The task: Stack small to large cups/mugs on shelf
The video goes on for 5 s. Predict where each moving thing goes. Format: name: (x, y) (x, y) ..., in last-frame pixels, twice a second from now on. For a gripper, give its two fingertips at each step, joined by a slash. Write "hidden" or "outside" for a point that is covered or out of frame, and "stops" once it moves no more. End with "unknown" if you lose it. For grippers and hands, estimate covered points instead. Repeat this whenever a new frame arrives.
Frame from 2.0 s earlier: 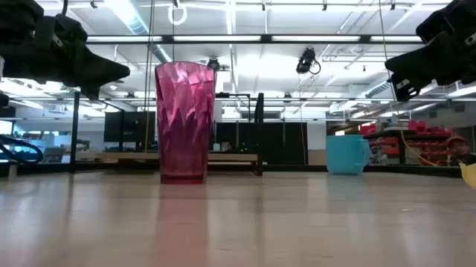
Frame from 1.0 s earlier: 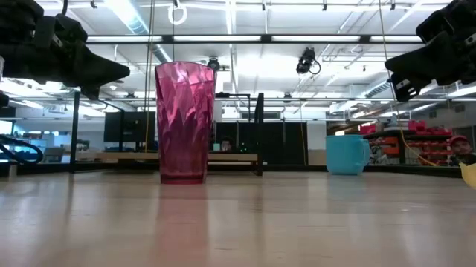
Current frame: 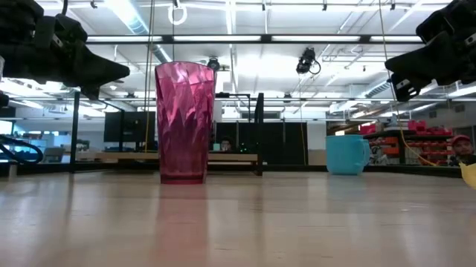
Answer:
robot's left gripper: (129, 74)/(128, 73) (129, 74)/(128, 72) (130, 62)/(129, 59) (127, 33)/(126, 30) outside outside (160, 17)/(160, 16) (169, 54)/(170, 50) (170, 70)/(173, 63) (176, 87)/(180, 80) (181, 99)/(184, 95)
robot's right gripper: (386, 67)/(385, 68) (386, 67)/(385, 68) (386, 67)/(385, 68) (386, 63)/(385, 64) (383, 38)/(382, 39) (387, 2)/(386, 3) (388, 1)/(387, 2) (386, 6)/(385, 8) (384, 15)/(382, 21) (383, 19)/(380, 27) (382, 26)/(380, 35)

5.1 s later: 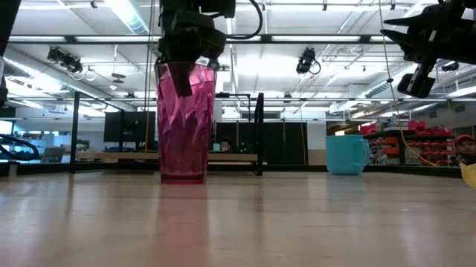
pink translucent tumbler: (184, 122) (189, 124) (190, 85) (187, 71) (165, 90) (139, 104) (126, 112) (137, 116) (138, 119) stops
robot's left gripper: (181, 99)/(184, 96) (182, 99)/(183, 98) (177, 61)/(177, 61) (177, 53)/(177, 52) (157, 69)/(158, 69) (123, 86)/(124, 86) (120, 92)/(120, 92) (129, 97)/(130, 97) (126, 100)/(127, 100) (122, 100)/(127, 100) (122, 100)/(128, 100)
robot's right gripper: (382, 27)/(380, 35) (382, 27)/(379, 35) (382, 27)/(379, 35) (382, 27)/(379, 35) (377, 32)/(375, 39) (372, 36)/(371, 44) (371, 38)/(370, 45) (370, 41)/(368, 48) (368, 46)/(367, 53) stops

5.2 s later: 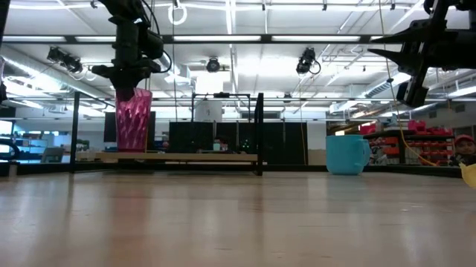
robot's left gripper: (122, 100)/(128, 100) (121, 82)/(129, 80) (123, 41)/(130, 37) (128, 9)/(133, 1) (128, 45)/(132, 38) (141, 45)/(146, 37) (141, 44)/(145, 36) (145, 46)/(149, 39) stops
robot's right gripper: (368, 46)/(367, 53) (368, 24)/(366, 32) outside outside outside (372, 48)/(373, 48) (355, 102)/(356, 102) (355, 124)/(358, 125) (351, 132)/(358, 133) (350, 141)/(357, 142) (347, 143)/(353, 143)

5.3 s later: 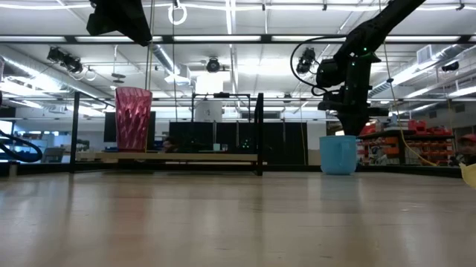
blue plastic mug: (338, 155) (330, 115) (322, 75) (314, 36) (258, 63) (203, 90) (193, 103) (192, 105) (198, 111) (187, 108) (169, 103)
robot's left gripper: (147, 45)/(150, 41) (146, 46)/(149, 41) (142, 48)/(144, 45) (139, 50)/(141, 47) (95, 67)/(96, 67) (79, 56)/(80, 55) (81, 55)/(81, 54) (93, 53)/(93, 53) (131, 51)/(131, 51) (93, 64)/(93, 64) (69, 53)/(69, 53)
robot's right gripper: (349, 143)/(351, 143) (355, 127)/(356, 127) (357, 57)/(357, 57) (320, 37)/(320, 37) (241, 44)/(241, 44) (220, 85)/(220, 85) (212, 98)/(212, 98) (211, 99)/(211, 100) (215, 102)/(215, 102) (207, 89)/(208, 89) (198, 97)/(198, 97)

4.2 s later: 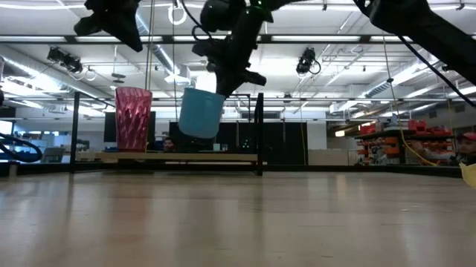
blue plastic mug: (201, 113) (179, 104) (169, 110) (168, 127) (168, 138) (169, 139) (169, 141) (167, 142) (166, 142) (169, 146) (172, 149)
robot's left gripper: (140, 51)/(141, 50) (73, 58)/(73, 58) (71, 53)/(71, 53) (75, 53)/(77, 52) (78, 53)/(80, 52) stops
robot's right gripper: (219, 103)/(220, 103) (193, 80)/(193, 80) (202, 107)/(202, 108) (198, 121)/(198, 121) (194, 128)/(194, 128) (193, 128)/(194, 128) (192, 127)/(195, 128) (186, 124)/(189, 125) (194, 137)/(197, 138) (185, 134)/(193, 138) (184, 124)/(194, 129)

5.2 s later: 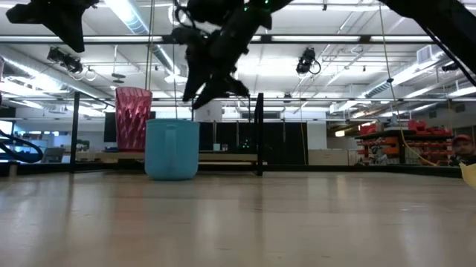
robot's left gripper: (81, 52)/(82, 52) (73, 54)/(74, 54) (74, 45)/(74, 45) (75, 47)/(77, 46) (77, 47)/(79, 46) (78, 46)/(78, 46) (78, 47)/(80, 46) (85, 50)/(87, 49) (122, 60)/(125, 59) (153, 84)/(157, 82) (161, 110)/(166, 106)
robot's right gripper: (185, 100)/(194, 107) (152, 30)/(156, 39) (162, 53)/(166, 60) (145, 65)/(150, 71) (145, 64)/(149, 69) (148, 70)/(153, 75) (139, 69)/(144, 75) (168, 52)/(173, 58) (252, 17)/(256, 22) (319, 23)/(322, 27) (353, 62)/(358, 67)

